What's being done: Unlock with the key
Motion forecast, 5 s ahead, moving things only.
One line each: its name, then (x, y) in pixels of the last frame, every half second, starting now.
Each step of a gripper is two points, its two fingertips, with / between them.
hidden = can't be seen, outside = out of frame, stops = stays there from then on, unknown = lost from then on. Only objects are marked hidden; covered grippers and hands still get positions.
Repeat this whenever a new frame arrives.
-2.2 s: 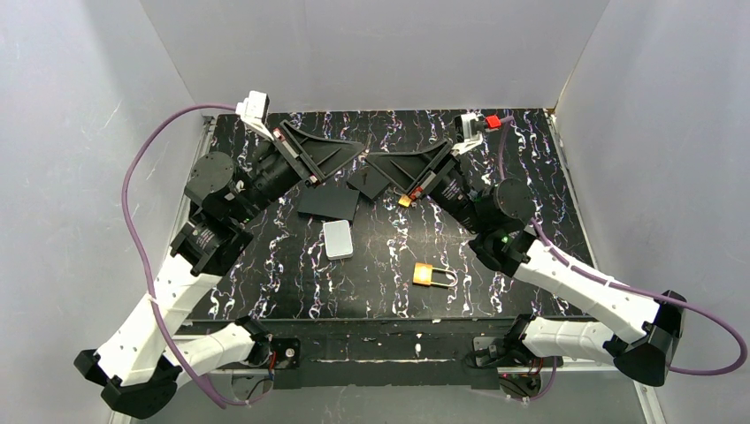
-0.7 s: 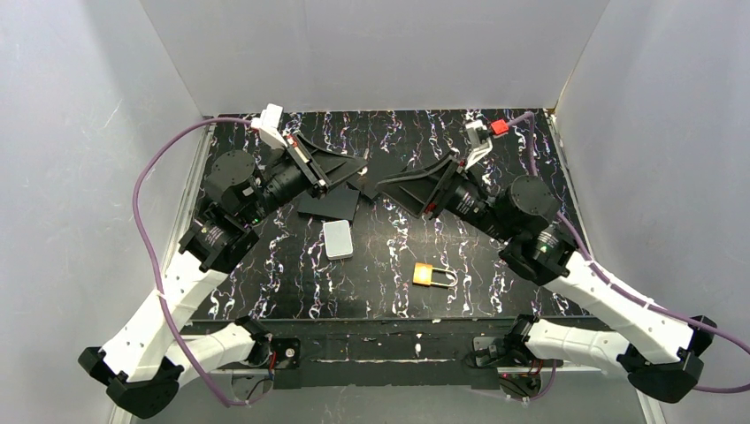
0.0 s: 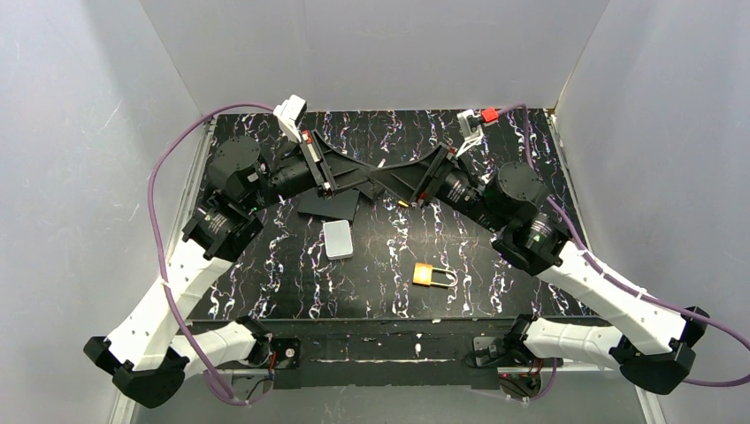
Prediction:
small silver key: (380, 167) (381, 177) (384, 179) (386, 177) (385, 175) (384, 175) (384, 178) (378, 182) (358, 207) (340, 234) (335, 239)
robot's left gripper: (375, 170)/(375, 170) (377, 173)/(377, 173) (382, 173)/(382, 173) (378, 170)/(380, 167) (379, 170)/(381, 167) (381, 171)/(381, 171) (379, 174)/(379, 174) (369, 181)/(369, 181) (353, 212)/(353, 212) (338, 229)/(338, 229) (337, 230)/(337, 230)
robot's right gripper: (373, 169)/(381, 168) (384, 159)/(389, 159) (383, 156)/(383, 156) (392, 153)/(392, 153) (389, 152)/(389, 152) (389, 151)/(389, 151) (387, 155)/(393, 161) (411, 169)/(433, 181) (414, 196)/(447, 211) (437, 244)/(459, 274) (430, 254)/(441, 287)

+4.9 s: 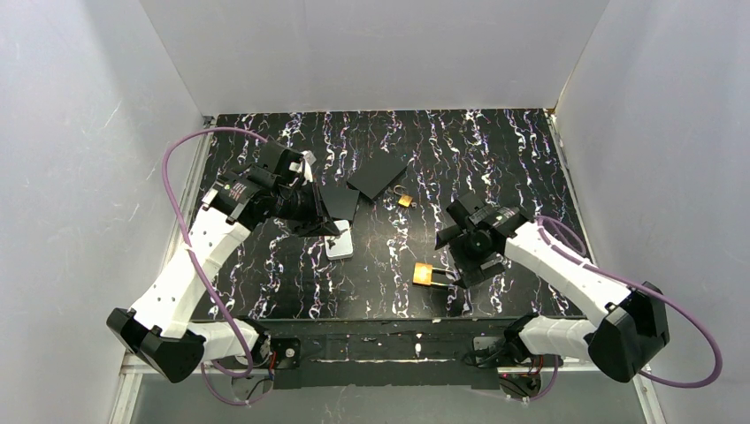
large brass padlock: (434, 275) (434, 275) (430, 269) (423, 257) (409, 238) (404, 232) stops
robot's left gripper: (337, 230)/(337, 230) (336, 230)/(336, 230) (335, 235)/(335, 235) (334, 238)/(334, 238) (332, 240)/(332, 240) (327, 237)/(327, 237) (328, 234)/(328, 234) (326, 237)/(326, 237) stops
robot's right gripper: (439, 249)/(455, 282) (427, 251)/(438, 283) (424, 254)/(435, 285) (424, 255)/(435, 285) (425, 255)/(430, 270) (403, 225)/(428, 241) (396, 216)/(423, 232) (394, 227)/(420, 241) (393, 231)/(418, 245) (393, 231)/(417, 243) (394, 231)/(413, 240)

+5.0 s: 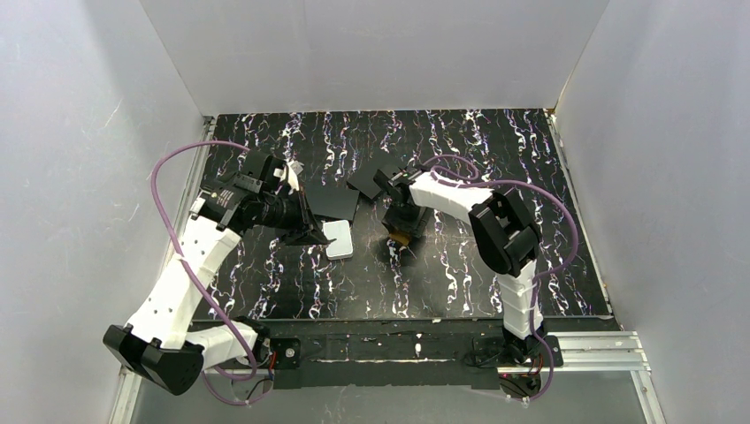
large brass padlock: (402, 232) (409, 225) (425, 202) (428, 180) (420, 183) (412, 177) (403, 162) (405, 174) (408, 172) stops
small silver key: (330, 242) (336, 235) (345, 220) (362, 212) (382, 194) (384, 192) (366, 201) (377, 188) (380, 183) stops
robot's left gripper: (325, 239)/(325, 239) (332, 231)/(332, 231) (339, 212)/(339, 212) (366, 207)/(366, 207) (377, 190)/(377, 190) (376, 191)/(376, 191) (361, 195)/(361, 195) (363, 189)/(363, 189) (377, 178)/(377, 178) stops
robot's right gripper: (394, 231)/(413, 240) (399, 224)/(417, 236) (413, 192)/(427, 211) (412, 170)/(421, 193) (406, 172)/(414, 196) (395, 164)/(403, 189) (388, 148)/(395, 172) (391, 152)/(399, 177) (393, 162)/(402, 187) (395, 158)/(405, 183) (399, 156)/(408, 181)

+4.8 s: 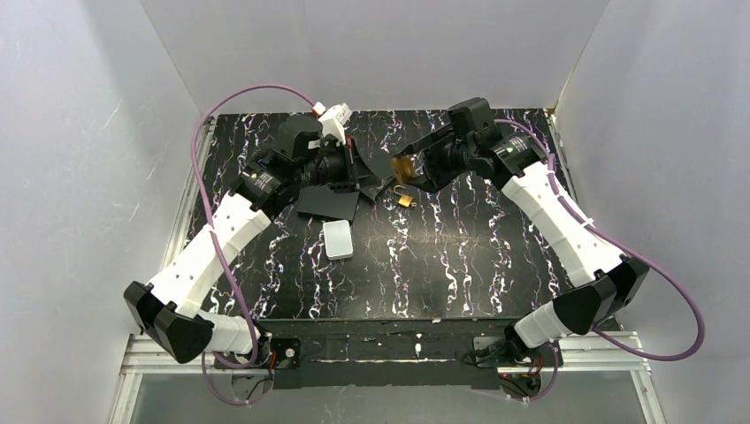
robot's left gripper: (379, 179)/(379, 179) (385, 176)/(385, 176) (380, 179)/(380, 179) (380, 179)/(380, 179) (382, 178)/(382, 178) (382, 178)/(382, 178) (381, 177)/(381, 177) (380, 177)/(380, 177) (376, 178)/(376, 178) (375, 179)/(375, 179) (359, 179)/(359, 179)

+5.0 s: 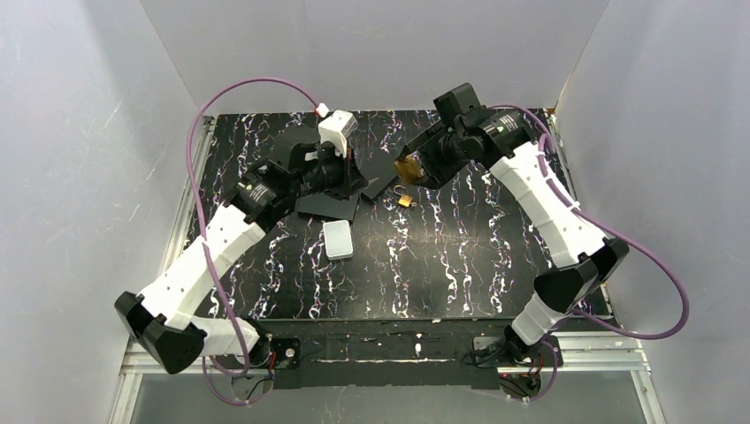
large brass padlock: (415, 166) (413, 179) (406, 184) (405, 186) (404, 186) (401, 183) stops
robot's left gripper: (366, 179)/(366, 179) (369, 188)/(369, 188) (383, 194)/(383, 194) (377, 185)/(377, 185) (371, 182)/(371, 182) stops
robot's right gripper: (400, 159)/(415, 182) (399, 172)/(413, 194) (392, 175)/(405, 199) (393, 180)/(404, 204) (392, 178)/(403, 202) (388, 174)/(398, 199) stops

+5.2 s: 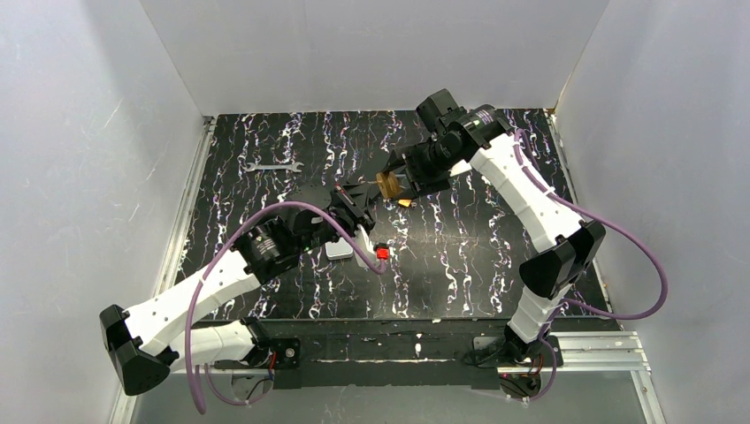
large brass padlock: (397, 183) (397, 183) (397, 183) (396, 183) (396, 184) (395, 185) (389, 191) (388, 191) (389, 191) (386, 194) (383, 199)
small silver key: (370, 183) (369, 186) (370, 188) (370, 190) (370, 191) (370, 193) (366, 198) (366, 198) (367, 199) (366, 202) (363, 205)
robot's left gripper: (370, 184)/(370, 184) (368, 186)/(368, 186) (370, 188)/(370, 188) (372, 189)/(372, 189) (373, 189)/(373, 189) (373, 189)/(373, 189) (372, 196)/(372, 196) (372, 199)/(372, 199) (372, 199)/(372, 199) (377, 199)/(377, 199) (373, 208)/(369, 213)
robot's right gripper: (384, 175)/(394, 200) (385, 176)/(394, 200) (386, 175)/(394, 199) (384, 175)/(393, 199) (384, 175)/(393, 199) (383, 176)/(392, 200) (380, 182)/(391, 206) (375, 186)/(386, 209) (375, 186)/(386, 209) (377, 185)/(389, 208) (371, 191)/(383, 214)

